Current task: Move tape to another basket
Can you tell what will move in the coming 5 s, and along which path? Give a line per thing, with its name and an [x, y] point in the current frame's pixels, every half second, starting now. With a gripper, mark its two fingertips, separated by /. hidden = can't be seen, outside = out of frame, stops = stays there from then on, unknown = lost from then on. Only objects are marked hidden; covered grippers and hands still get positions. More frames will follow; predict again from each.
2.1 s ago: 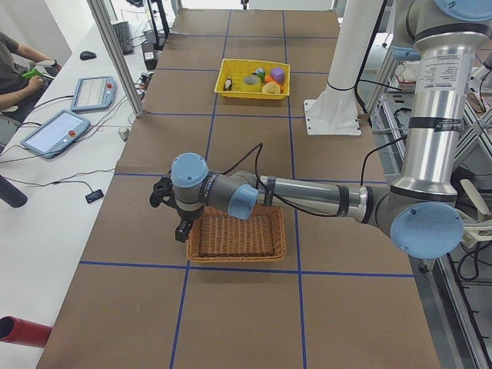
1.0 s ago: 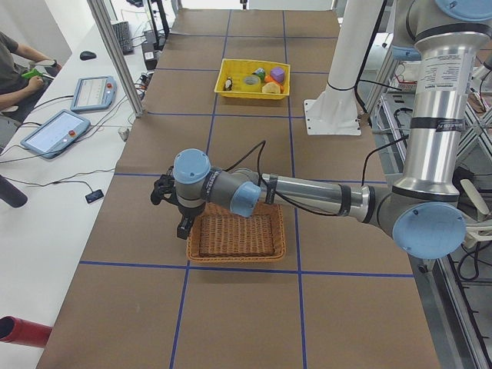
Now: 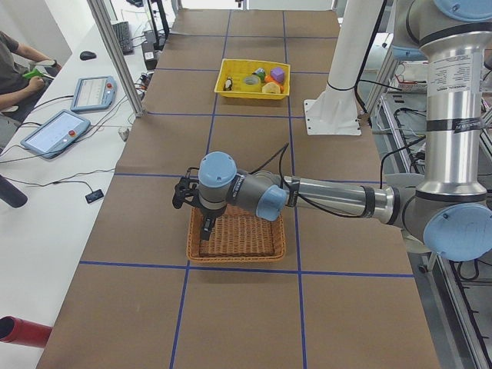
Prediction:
robot's left gripper: [206, 234]/[214, 209] [203, 240]/[211, 215] [198, 247]/[206, 224] [203, 242]/[209, 218] stops
robot's right gripper: [240, 8]/[237, 3] [237, 9]/[235, 3] [237, 8]/[236, 2] [240, 8]/[239, 1] [242, 10]/[241, 5] [243, 33]/[240, 28] [249, 59]/[244, 53] [248, 73]/[242, 67] [250, 77]/[244, 71] [250, 79]/[244, 73] [250, 80]/[246, 75]

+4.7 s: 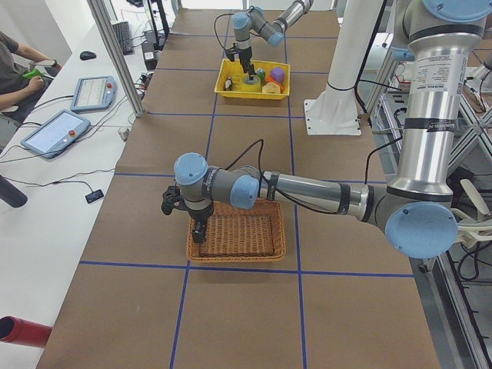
yellow tape roll: [251, 83] [248, 76] [246, 70] [244, 64] [245, 61] [249, 62] [256, 68] [258, 72] [258, 75] [259, 74] [261, 72]
robot's left gripper: [203, 240]/[209, 216] [203, 239]/[209, 216] [203, 239]/[210, 215] [204, 230]/[211, 206] [207, 198]/[210, 174] [212, 161]/[213, 138] [211, 141]/[216, 119] [223, 121]/[224, 99] [237, 104]/[233, 83] [251, 89]/[246, 69] [260, 86]/[255, 66]
robot's right gripper: [251, 80]/[245, 74] [249, 80]/[247, 77] [247, 75]/[245, 74] [241, 59]/[240, 58] [243, 59]/[243, 59] [248, 59]/[248, 60] [254, 68]/[254, 69] [259, 76]/[258, 78] [259, 78]/[259, 81] [258, 80]/[258, 83] [258, 76]/[259, 79]

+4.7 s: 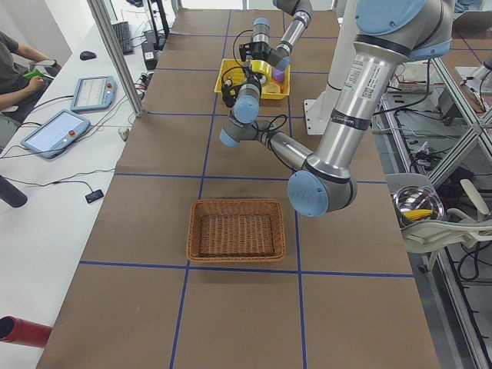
yellow tape roll: [260, 72] [263, 71] [266, 70] [268, 69] [268, 70] [268, 71] [269, 72] [264, 79] [244, 100] [224, 123] [200, 157]
robot's left gripper: [255, 86]/[250, 67] [261, 85]/[257, 65] [263, 79]/[259, 59] [265, 75]/[261, 56] [268, 72]/[264, 55] [268, 69]/[265, 57] [267, 65]/[266, 61] [267, 68]/[266, 63] [246, 80]/[245, 76] [224, 115]/[224, 110] [200, 147]/[200, 142]
robot's right gripper: [258, 78]/[258, 81] [259, 75]/[260, 79] [265, 77]/[265, 80] [268, 78]/[269, 82] [268, 78]/[268, 82] [268, 78]/[269, 81] [268, 76]/[269, 81] [266, 66]/[269, 82] [253, 63]/[252, 77] [230, 50]/[228, 59] [222, 42]/[221, 46]

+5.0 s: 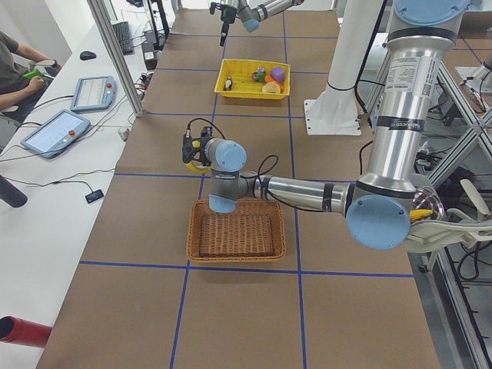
yellow tape roll: [200, 158] [195, 178] [190, 198] [192, 207] [196, 216] [214, 221] [226, 226] [231, 229] stops
robot's left gripper: [200, 148]/[200, 142] [194, 178]/[194, 173] [190, 186]/[191, 181] [188, 201]/[188, 195] [197, 207]/[197, 201] [216, 216]/[216, 211] [227, 219]/[227, 214] [232, 222]/[232, 217] [233, 224]/[233, 219] [231, 220]/[233, 203] [228, 213]/[233, 191]
robot's right gripper: [222, 42]/[221, 46] [223, 45]/[221, 45] [219, 42]/[217, 38] [227, 42]/[226, 37] [234, 48]/[232, 41] [235, 45]/[234, 38] [237, 37]/[235, 30] [237, 35]/[236, 28] [237, 36]/[235, 29] [236, 36]/[235, 29] [236, 25]/[235, 18]

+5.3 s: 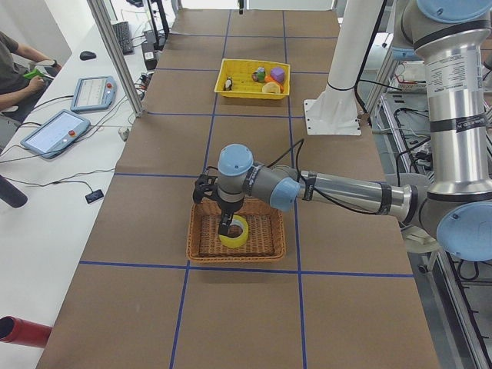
robot's left gripper: [224, 232]/[231, 209] [215, 252]/[221, 226] [214, 247]/[217, 221] [219, 257]/[221, 231] [222, 258]/[224, 232] [224, 253]/[227, 227] [228, 255]/[231, 229] [236, 259]/[240, 232] [240, 262]/[242, 235] [235, 258]/[238, 231] [231, 259]/[235, 232]

